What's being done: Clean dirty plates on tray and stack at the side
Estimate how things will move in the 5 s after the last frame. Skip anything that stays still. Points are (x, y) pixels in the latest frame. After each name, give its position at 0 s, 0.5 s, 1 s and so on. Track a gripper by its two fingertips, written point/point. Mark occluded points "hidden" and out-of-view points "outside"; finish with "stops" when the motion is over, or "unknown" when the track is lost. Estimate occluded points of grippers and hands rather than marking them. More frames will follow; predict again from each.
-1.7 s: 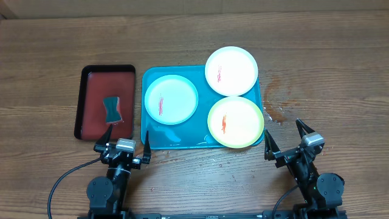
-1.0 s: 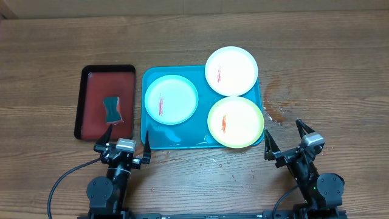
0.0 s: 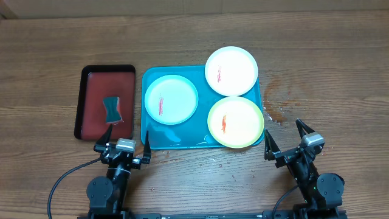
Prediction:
robot's left gripper: (113, 126)/(146, 132) (113, 126)/(146, 132) (113, 126)/(146, 132) (113, 126)/(146, 132) (117, 125)/(150, 132) (109, 115)/(145, 123) (107, 96)/(143, 103) (117, 82)/(149, 84) (90, 86)/(124, 80) (83, 91)/(117, 84) (85, 97)/(117, 90)
robot's right gripper: (266, 130)/(296, 120) (266, 130)/(296, 120) (266, 130)/(296, 120) (266, 130)/(296, 120) (268, 129)/(298, 119) (273, 127)/(307, 115) (269, 104)/(301, 92) (241, 54)/(262, 50) (196, 89)/(211, 88) (198, 95)/(206, 95) (196, 100)/(202, 100)

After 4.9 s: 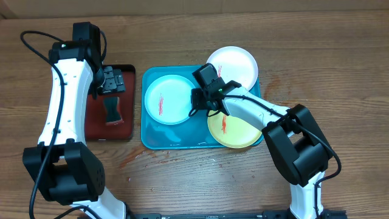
green and pink sponge: (113, 110) (113, 110) (113, 110) (113, 110) (113, 110) (113, 110) (113, 110) (133, 93) (151, 84) (162, 104) (166, 109)
robot's left gripper: (85, 97)/(117, 90) (85, 97)/(117, 90) (87, 97)/(118, 90) (86, 97)/(117, 89) (84, 97)/(107, 92) (102, 111)/(116, 107) (112, 112)/(113, 112) (112, 91)/(112, 91) (155, 83)/(155, 83) (161, 100)/(161, 100) (166, 108)/(166, 108)

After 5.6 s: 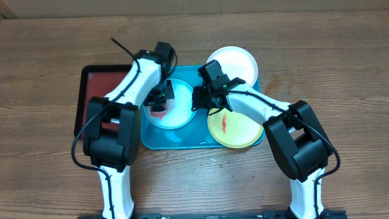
light blue plate: (170, 103) (173, 103) (171, 100) (170, 98) (170, 99) (170, 101) (169, 102) (169, 105) (169, 102) (173, 103) (180, 103)
green and pink sponge: (160, 105) (167, 104) (165, 101) (162, 97) (161, 96) (167, 98) (168, 96) (170, 104) (164, 88) (154, 78) (148, 77)
robot's left gripper: (158, 105)/(159, 105) (171, 104)/(171, 104) (174, 113)/(174, 112) (161, 96)/(162, 96) (154, 94)/(154, 94) (180, 94)/(180, 94) (156, 96)/(156, 96) (173, 107)/(174, 107) (163, 91)/(163, 91) (148, 70)/(149, 70) (147, 76)/(147, 76)
robot's right gripper: (197, 101)/(197, 101) (198, 101)/(198, 101) (198, 101)/(198, 101) (197, 100)/(197, 100) (197, 100)/(197, 100) (197, 101)/(197, 101) (196, 101)/(196, 101) (195, 101)/(196, 101) (196, 100)/(196, 100) (198, 103)/(198, 103) (208, 98)/(208, 98)

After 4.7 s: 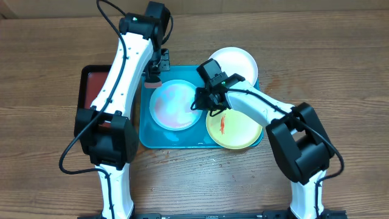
light blue plate: (176, 105) (183, 102) (188, 91) (192, 79) (194, 75) (194, 77) (194, 91) (236, 75) (268, 71) (273, 80) (277, 89)
green and pink sponge: (153, 76) (145, 78) (146, 78) (146, 78) (146, 78) (146, 79) (146, 79) (146, 79) (146, 79) (147, 77) (148, 75)
robot's right gripper: (203, 104)/(203, 104) (211, 98)/(211, 98) (213, 96)/(213, 96) (217, 87)/(217, 87) (218, 83)/(218, 83) (215, 88)/(215, 88) (221, 96)/(221, 96) (265, 83)/(265, 83) (298, 85)/(298, 85) (299, 99)/(299, 99) (302, 99)/(302, 99)

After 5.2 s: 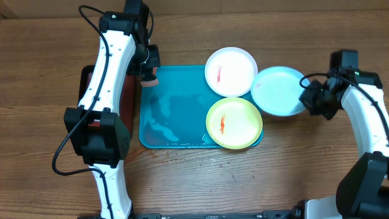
light blue plate: (280, 91) (294, 93) (294, 97) stops
yellow plate: (234, 123) (234, 123) (234, 123) (234, 123) (234, 123) (227, 123) (210, 125) (189, 114) (180, 111) (177, 109) (178, 106)
green and pink sponge: (149, 75) (168, 75) (167, 75) (167, 76) (167, 76) (166, 77) (166, 77) (166, 77) (166, 77) (166, 78) (166, 83)
robot's left gripper: (150, 73)/(150, 73) (168, 72)/(168, 72) (167, 72)/(168, 72) (167, 73)/(167, 73) (167, 74)/(167, 74) (167, 74)/(167, 74) (167, 75)/(167, 75) (167, 75)/(167, 75) (167, 75)/(167, 75) (167, 75)/(167, 75) (167, 81)/(167, 81)
robot's right gripper: (306, 107)/(306, 107) (315, 110)/(315, 110) (311, 111)/(318, 117) (285, 107)/(293, 112) (258, 128)/(267, 130) (259, 134)/(262, 135) (248, 135)/(248, 135) (214, 113)/(214, 113) (205, 110)/(209, 111) (202, 109)/(206, 110) (205, 107)/(205, 107)

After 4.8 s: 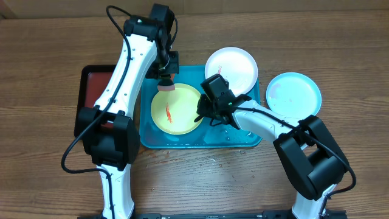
yellow plate: (177, 109) (178, 101) (178, 104) (178, 105) (178, 105) (179, 103) (179, 105) stops
green and pink sponge: (166, 79) (166, 89) (167, 105) (176, 109) (179, 107) (170, 93) (189, 96) (186, 103) (183, 110) (181, 114) (177, 116)
robot's left gripper: (167, 78)/(167, 78) (166, 88)/(166, 88) (167, 104)/(167, 104) (185, 112)/(185, 112) (172, 106)/(173, 106) (167, 87)/(167, 88) (194, 96)/(194, 96) (166, 97)/(166, 97) (179, 116)/(180, 116) (178, 91)/(178, 91) (168, 111)/(168, 111)

